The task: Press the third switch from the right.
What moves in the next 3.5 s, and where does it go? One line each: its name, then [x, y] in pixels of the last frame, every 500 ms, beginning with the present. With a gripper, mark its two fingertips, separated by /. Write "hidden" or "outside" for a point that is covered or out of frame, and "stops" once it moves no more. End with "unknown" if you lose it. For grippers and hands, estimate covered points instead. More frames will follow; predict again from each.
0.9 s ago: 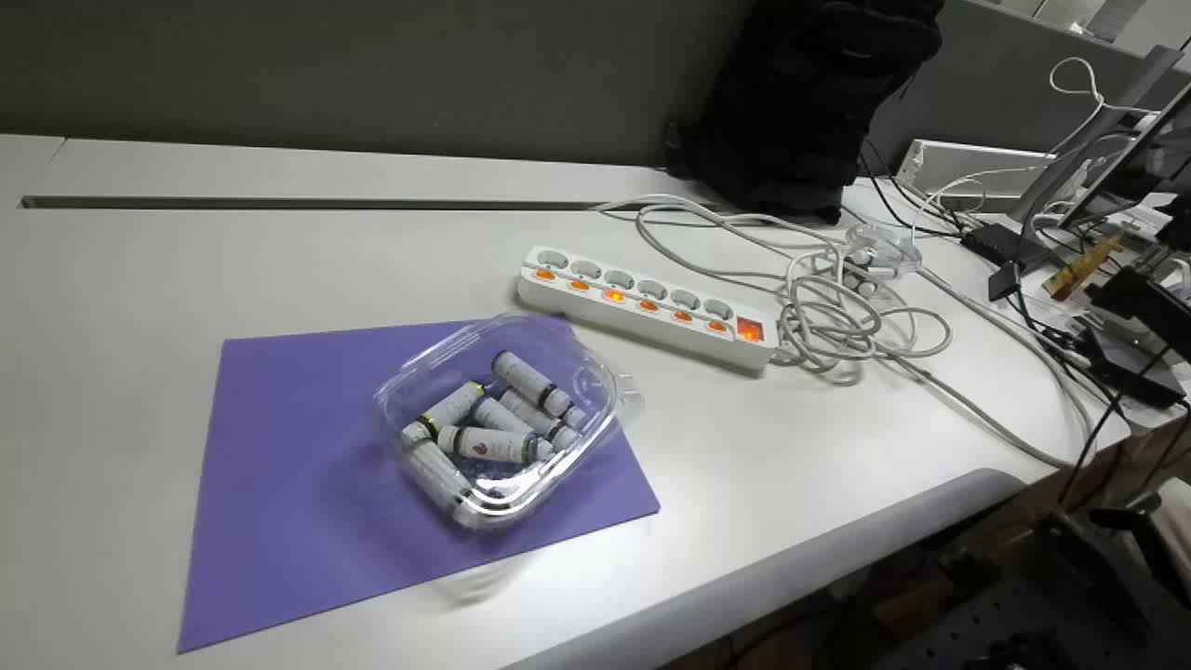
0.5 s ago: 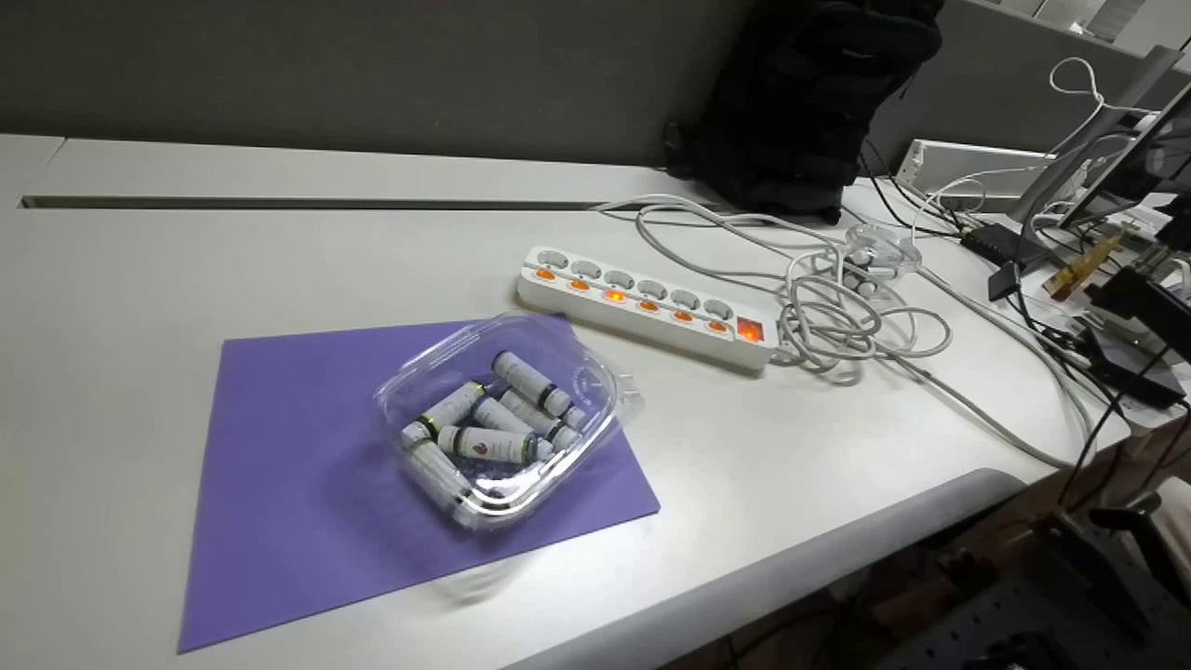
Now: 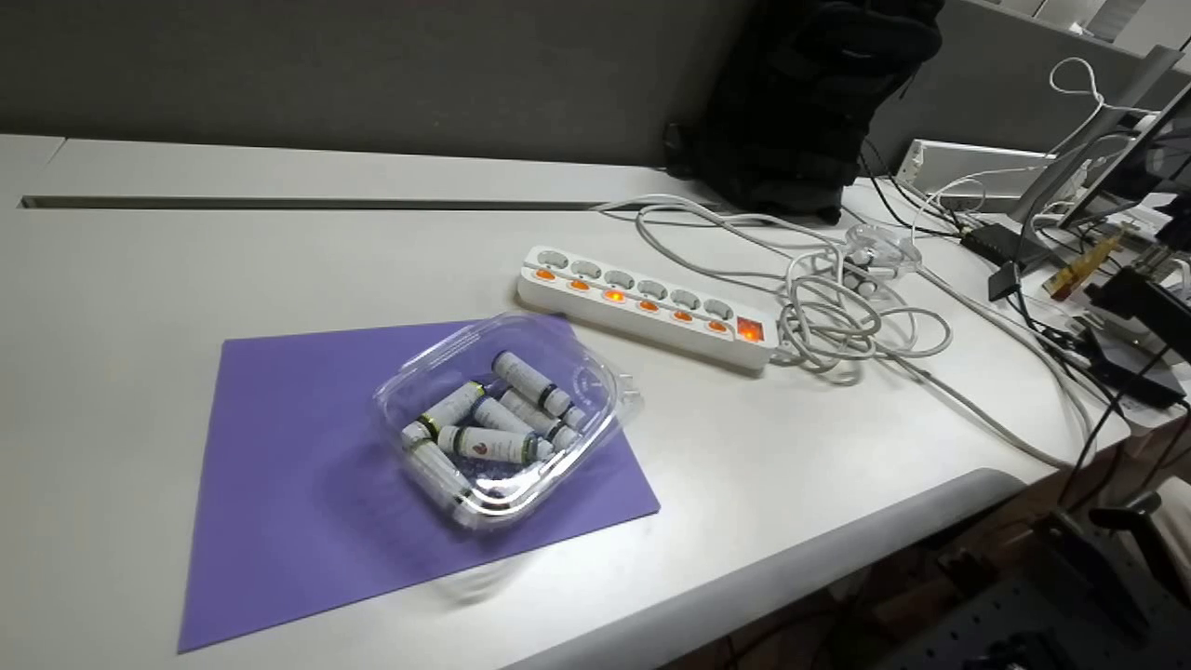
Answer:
black two-finger robot gripper: outside outside [696, 149]/[794, 163] [677, 186]/[768, 199] [669, 195]/[754, 206] [647, 230]/[706, 234] [642, 275]/[660, 277] [629, 293]/[636, 295]

